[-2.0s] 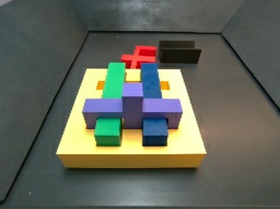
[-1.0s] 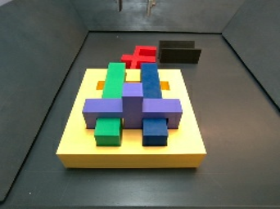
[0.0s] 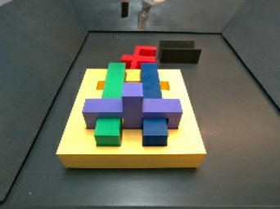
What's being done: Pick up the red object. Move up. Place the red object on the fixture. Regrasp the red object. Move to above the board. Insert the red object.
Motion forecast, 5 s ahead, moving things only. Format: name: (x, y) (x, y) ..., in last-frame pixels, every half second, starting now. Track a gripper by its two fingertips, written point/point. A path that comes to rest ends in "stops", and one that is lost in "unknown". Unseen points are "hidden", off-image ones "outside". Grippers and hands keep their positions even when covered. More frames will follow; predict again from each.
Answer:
robot gripper: (125, 17)/(141, 29) (129, 19)/(136, 32) (133, 21)/(131, 34) (132, 28)/(126, 42) (128, 39)/(122, 53) (127, 49)/(120, 64) (127, 56)/(121, 71) (129, 57)/(124, 71) (129, 59)/(126, 67) (127, 59)/(126, 65) (124, 60)/(123, 66)

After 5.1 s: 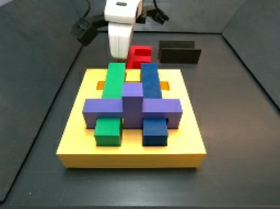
red three-pronged block: (136, 62) (135, 50) (142, 44) (157, 27) (170, 15) (176, 10) (181, 11) (184, 10) (187, 9) (190, 12) (194, 15)
robot gripper: (124, 61)/(122, 66) (122, 47)/(121, 52) (129, 42)/(128, 47) (139, 23)/(141, 28) (149, 12)/(155, 16) (155, 9)/(165, 12) (162, 11)/(176, 12) (168, 11)/(185, 11) (175, 10)/(192, 9) (180, 12)/(197, 10) (186, 15)/(202, 14)

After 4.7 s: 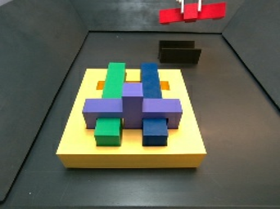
red three-pronged block: (192, 13) (196, 17) (197, 18) (196, 19) (195, 20) (192, 23) (188, 28) (182, 33) (181, 34) (181, 36) (181, 38)
robot gripper: (182, 13)/(199, 12) (188, 16)/(205, 15) (189, 18)/(205, 16) (188, 19)/(205, 17) (188, 20)/(204, 18) (186, 22)/(201, 21) (183, 24)/(198, 23) (178, 26)/(193, 25) (178, 28)/(192, 27) (178, 30)/(192, 29) (177, 32)/(192, 31)

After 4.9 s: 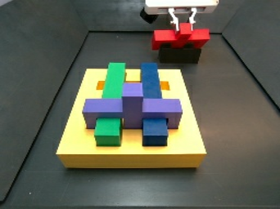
red three-pronged block: (181, 38) (181, 40) (180, 42) stops
robot gripper: (178, 31)/(192, 31) (174, 34)/(194, 33) (170, 37)/(195, 36) (168, 38)/(197, 37) (170, 31)/(201, 32) (173, 26)/(204, 28) (176, 24)/(205, 26) (177, 24)/(206, 24) (176, 26)/(205, 25) (174, 29)/(204, 28) (171, 34)/(201, 34)

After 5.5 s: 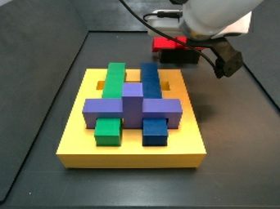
red three-pronged block: (179, 44) (179, 44) (179, 44) (180, 43) (182, 42) (186, 30) (191, 16) hidden hidden hidden hidden
robot gripper: (168, 40)/(198, 40) (168, 42)/(197, 42) (166, 43)/(196, 43) (174, 42)/(190, 42) (177, 41)/(191, 41) (182, 28)/(196, 28) (187, 13)/(203, 13) outside outside outside outside

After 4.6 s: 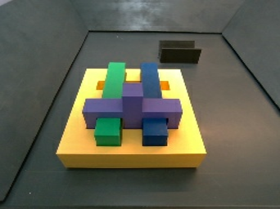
red three-pronged block: hidden hidden (142, 2) (139, 23) (138, 47) (132, 53) (131, 54) (131, 55) (132, 57) (133, 63) (133, 67)
robot gripper: outside outside outside (127, 15)/(153, 16) (127, 37)/(151, 37) (120, 44)/(142, 44) (119, 45)/(141, 45) (120, 46)/(142, 46) (121, 48)/(143, 48) (122, 54)/(144, 54) (122, 58)/(143, 58)

